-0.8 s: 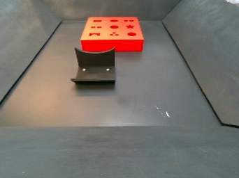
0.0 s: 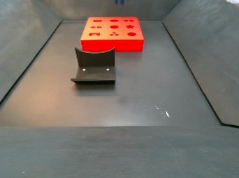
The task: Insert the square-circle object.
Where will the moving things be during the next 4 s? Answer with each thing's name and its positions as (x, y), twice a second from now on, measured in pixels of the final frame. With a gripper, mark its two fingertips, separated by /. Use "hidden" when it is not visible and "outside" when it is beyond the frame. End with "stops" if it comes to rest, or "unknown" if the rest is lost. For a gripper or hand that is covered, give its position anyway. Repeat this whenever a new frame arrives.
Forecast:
blue square-circle peg: (119, 1) (120, 2) (127, 4) (129, 5) (130, 6) (130, 8) (130, 9) (131, 13) (132, 17)
robot gripper: outside outside (122, 1)/(134, 1) (124, 2)/(135, 2) (124, 4)/(136, 4) (124, 5)/(136, 5) (125, 7)/(136, 7) (126, 12)/(137, 12) (127, 16)/(138, 16)

